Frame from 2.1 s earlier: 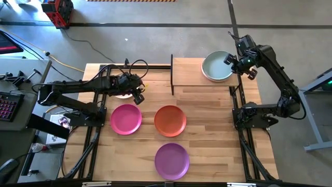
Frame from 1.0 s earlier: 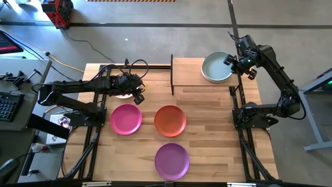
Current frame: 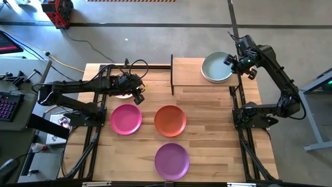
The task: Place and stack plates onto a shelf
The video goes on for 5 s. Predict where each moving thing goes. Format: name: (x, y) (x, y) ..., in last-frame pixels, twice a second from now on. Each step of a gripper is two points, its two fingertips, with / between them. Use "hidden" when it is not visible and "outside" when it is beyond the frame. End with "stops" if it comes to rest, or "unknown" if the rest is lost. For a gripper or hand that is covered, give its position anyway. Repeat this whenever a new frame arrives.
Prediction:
robot's right gripper: (232, 72)/(232, 72) (232, 70)/(232, 70) (231, 72)/(231, 72) (230, 72)/(231, 72) (227, 71)/(232, 73) (225, 72)/(230, 73) (222, 69)/(228, 70) (220, 72)/(225, 72) (220, 72)/(225, 72) (221, 70)/(227, 70) (223, 72)/(229, 71)

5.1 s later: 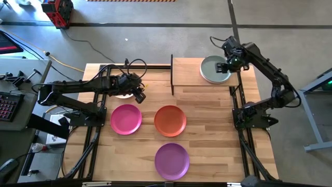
robot's left gripper: (140, 86)/(143, 89) (141, 86)/(143, 89) (141, 89)/(144, 91) (142, 88)/(144, 91) (142, 88)/(144, 91) (142, 88)/(144, 91) (142, 88)/(144, 91) (134, 91)/(136, 94) (133, 90)/(135, 92) (133, 92)/(136, 94) (133, 94)/(136, 96)
robot's right gripper: (223, 73)/(229, 72) (225, 72)/(230, 72) (224, 73)/(230, 73) (215, 74)/(220, 73) (216, 78)/(221, 78) (223, 79)/(229, 78) (215, 74)/(221, 73) (203, 82)/(208, 81) (198, 88)/(204, 86) (199, 90)/(204, 87) (201, 91)/(206, 87)

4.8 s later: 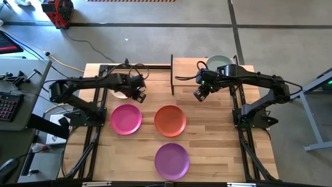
cream plate: (123, 85) (123, 85) (123, 85) (123, 85) (129, 85) (135, 75) (148, 70) (156, 69) (161, 69) stops
robot's left gripper: (134, 94)/(137, 96) (132, 93)/(135, 95) (130, 94)/(133, 96) (132, 96)/(132, 96) (133, 97)/(133, 98) (132, 90)/(132, 90) (137, 82)/(137, 82) (150, 81)/(150, 81) (147, 81)/(147, 81) (150, 80)/(150, 80) (151, 80)/(151, 80)
robot's right gripper: (200, 91)/(205, 87) (200, 93)/(205, 90) (200, 96)/(205, 93) (199, 96)/(205, 93) (197, 93)/(202, 91) (187, 84)/(193, 82) (182, 67)/(187, 66) (181, 66)/(186, 64) (183, 62)/(188, 61) (176, 68)/(181, 67) (178, 68)/(178, 67)

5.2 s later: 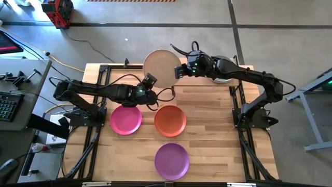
cream plate: (162, 69) (164, 70) (177, 58) (188, 61) (189, 65) (188, 68) stops
robot's left gripper: (151, 80)/(151, 81) (151, 79)/(151, 83) (149, 77)/(150, 82) (145, 69)/(147, 74) (143, 66)/(146, 70) (142, 64)/(145, 68) (142, 64)/(145, 68) (143, 67)/(146, 70) (135, 89)/(138, 92) (126, 100)/(129, 104) (124, 103)/(126, 107)
robot's right gripper: (178, 68)/(178, 68) (180, 68)/(180, 68) (192, 57)/(192, 57) (202, 59)/(202, 59) (203, 63)/(203, 63) (202, 66)/(202, 66) (202, 65)/(204, 65) (203, 64)/(205, 64) (199, 70)/(201, 69) stops

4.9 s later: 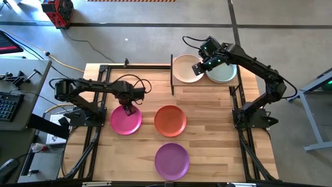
magenta plate: (126, 119) (126, 119) (127, 121) (127, 121) (128, 121) (129, 120) (131, 120) (132, 121) (133, 115) (135, 101) (146, 84)
robot's left gripper: (124, 102)/(126, 106) (121, 105)/(123, 109) (122, 107)/(123, 109) (124, 107)/(124, 108) (124, 106)/(125, 109) (126, 107)/(127, 109) (125, 108)/(126, 110) (128, 108)/(128, 108) (129, 103)/(129, 103) (126, 87)/(126, 87) (133, 68)/(133, 68)
robot's right gripper: (197, 71)/(199, 69) (197, 70)/(199, 70) (197, 70)/(199, 70) (197, 71)/(199, 69) (197, 70)/(199, 69) (197, 70)/(199, 69) (197, 71)/(199, 69) (197, 71)/(199, 69) (196, 71)/(199, 70) (186, 74)/(189, 71) (174, 71)/(176, 67)

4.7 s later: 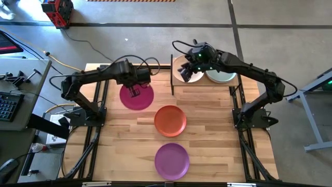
magenta plate: (137, 95) (153, 76) (161, 70) (165, 70) (166, 74) (172, 68) (182, 58) (188, 63) (189, 65) (189, 66) (188, 68)
robot's left gripper: (129, 81)/(129, 81) (139, 62)/(139, 62) (147, 58)/(147, 58) (150, 59)/(150, 59) (152, 60)/(154, 62) (152, 58)/(155, 61) (149, 54)/(152, 57) stops
robot's right gripper: (179, 71)/(182, 67) (174, 70)/(176, 65) (175, 68)/(177, 64) (176, 66)/(177, 65) (178, 66)/(178, 66) (183, 65)/(183, 65) (196, 52)/(196, 52) (203, 59)/(203, 59) (203, 61)/(203, 61) (202, 61)/(204, 61) (203, 59)/(205, 59)

